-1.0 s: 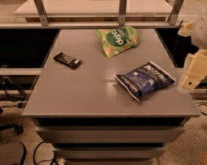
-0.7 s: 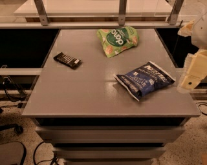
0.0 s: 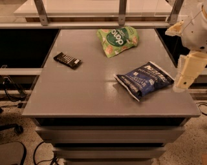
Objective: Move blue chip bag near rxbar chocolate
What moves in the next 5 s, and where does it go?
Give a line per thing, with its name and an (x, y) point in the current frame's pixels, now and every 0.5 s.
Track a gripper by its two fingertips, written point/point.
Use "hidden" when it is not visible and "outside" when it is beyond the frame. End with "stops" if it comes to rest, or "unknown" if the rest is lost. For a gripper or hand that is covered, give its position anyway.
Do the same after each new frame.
blue chip bag: (145, 81) (145, 81) (144, 80) (142, 78) (143, 78) (142, 72) (144, 63) (143, 53) (135, 52) (115, 51) (95, 50)
robot gripper: (166, 33)/(177, 90) (149, 41)/(169, 93) (140, 52)/(161, 93) (134, 65)/(153, 92) (135, 73)/(147, 89) (138, 69)/(144, 78) (141, 58)/(146, 65) (140, 48)/(145, 56) (132, 46)/(137, 54) (111, 46)/(119, 52) (91, 45)/(100, 51)

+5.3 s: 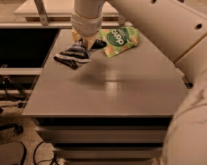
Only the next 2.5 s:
blue chip bag: (81, 50) (78, 46) (77, 44) (81, 48) (83, 54) (83, 54)
robot gripper: (78, 45)/(87, 50) (74, 41)/(83, 46) (73, 39)/(83, 44) (72, 38)/(86, 45) (64, 33)/(93, 48) (57, 27)/(98, 49)

